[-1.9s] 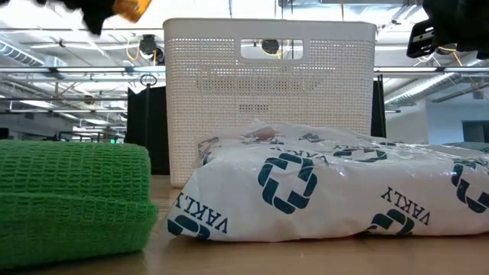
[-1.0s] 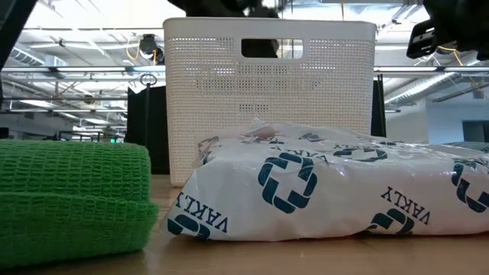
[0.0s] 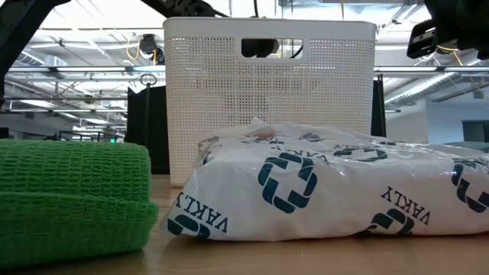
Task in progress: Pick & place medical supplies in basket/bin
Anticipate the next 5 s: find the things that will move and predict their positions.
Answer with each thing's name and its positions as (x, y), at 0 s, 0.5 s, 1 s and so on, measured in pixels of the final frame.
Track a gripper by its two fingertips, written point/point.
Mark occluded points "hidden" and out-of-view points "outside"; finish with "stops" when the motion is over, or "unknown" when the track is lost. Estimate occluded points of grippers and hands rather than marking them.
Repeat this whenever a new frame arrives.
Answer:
robot's left gripper: (268, 145)/(270, 143) (266, 144)/(268, 142) (273, 132)/(276, 130) (280, 175)/(281, 175) (280, 160)/(281, 158) (245, 22)/(238, 7) outside (145, 70)/(145, 70) (145, 90)/(144, 90) (145, 88)/(145, 87) (144, 95)/(143, 94)
robot's right gripper: (433, 10)/(433, 10) (433, 8)/(433, 8) (434, 3)/(434, 3) (434, 2)/(434, 2) (434, 5)/(434, 5) (432, 7)/(432, 7) (413, 15)/(413, 15) (414, 13)/(414, 13) (405, 10)/(405, 10) outside outside

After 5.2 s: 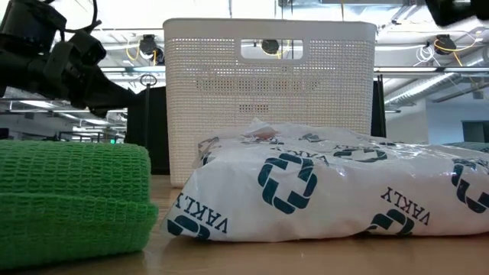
robot's left gripper: (143, 100)/(142, 99) (142, 102)/(141, 101) (140, 110)/(139, 108) (140, 110)/(139, 108) (140, 109)/(139, 107) (142, 104)/(141, 102) (147, 91)/(146, 89) (147, 91)/(146, 90) (147, 93)/(146, 92) stops
robot's right gripper: outside outside outside outside outside outside outside outside (249, 53)/(249, 57) (225, 128)/(223, 128) (226, 160)/(224, 160)

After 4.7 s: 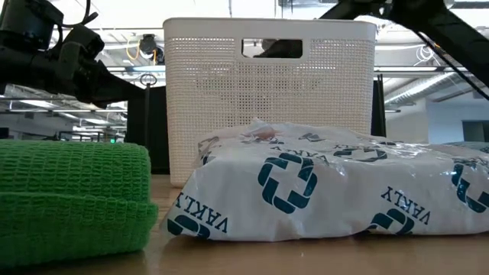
robot's left gripper: (147, 93)/(146, 92) (146, 95)/(146, 94) (146, 94)/(145, 93) (146, 96)/(145, 94) (147, 92)/(146, 91) (147, 92)/(146, 90) (146, 91)/(145, 89) (146, 79)/(145, 76) (141, 7)/(139, 3) outside (126, 70)/outside
robot's right gripper: (227, 150)/(224, 150) (229, 163)/(226, 163) (228, 159)/(226, 158) (262, 9)/(258, 16) outside outside outside (427, 7)/(427, 7) stops

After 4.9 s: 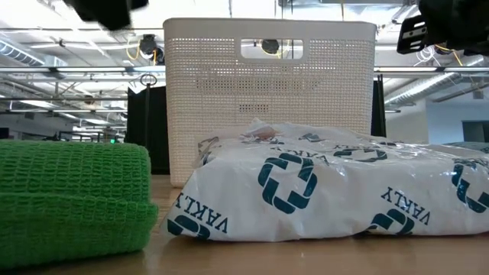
green bandage roll: (74, 202) (74, 202) (74, 202) (73, 201) (71, 196) hidden (120, 25) (146, 11) (245, 39) hidden hidden
robot's left gripper: (119, 30)/outside (85, 136)/outside (90, 181)/(16, 108) (83, 266)/outside (92, 118)/(81, 114) outside outside (144, 4)/outside (254, 56)/(255, 55) (283, 112)/(284, 110) (268, 149)/(270, 147)
robot's right gripper: (427, 10)/(427, 10) (427, 8)/(427, 8) (419, 12)/(419, 12) (420, 11)/(420, 11) (420, 8)/(420, 8) (419, 19)/(419, 19) (420, 15)/(420, 15) outside (417, 8)/(417, 8) (408, 25)/(408, 25) (407, 32)/(407, 32)

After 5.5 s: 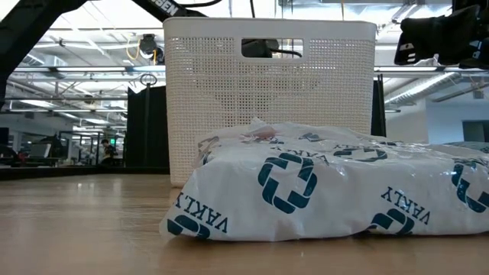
white Vakly plastic package: (332, 186) (332, 186) (332, 186) (332, 186) (332, 186) (332, 186) (332, 186) (332, 186) (327, 186) (321, 186) (322, 183)
robot's left gripper: (267, 152)/(269, 148) (269, 110)/(273, 99) (187, 33)/(184, 30) (146, 28)/(146, 28) (137, 58)/(137, 58) (140, 63)/(139, 62) (140, 63)/(139, 62) (140, 70)/(139, 68) stops
robot's right gripper: (407, 31)/(407, 31) (407, 32)/(407, 32) (407, 31)/(407, 31) (408, 25)/(408, 25) (408, 32)/(408, 32) outside outside (316, 93)/(294, 91) (296, 157)/(285, 148) (294, 165)/(290, 164) outside

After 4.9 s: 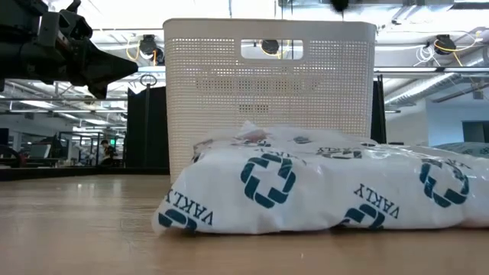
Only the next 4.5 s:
white Vakly plastic package: (322, 183) (322, 183) (322, 183) (322, 183) (323, 181) (302, 131) (341, 38) (450, 13) (455, 21) hidden
robot's left gripper: (138, 68)/(137, 66) (138, 68)/(137, 66) (138, 68)/(137, 66) (138, 68)/(137, 66) (138, 68)/(137, 66) (138, 68)/(137, 66) (138, 68)/(137, 66) (138, 73)/(138, 71) (137, 86)/(136, 84) (138, 88)/(137, 86)
robot's right gripper: (312, 19)/(312, 19) outside (286, 83)/(277, 93) (274, 140)/(272, 143) (297, 165)/(294, 164) (291, 148)/(291, 148) outside outside outside outside

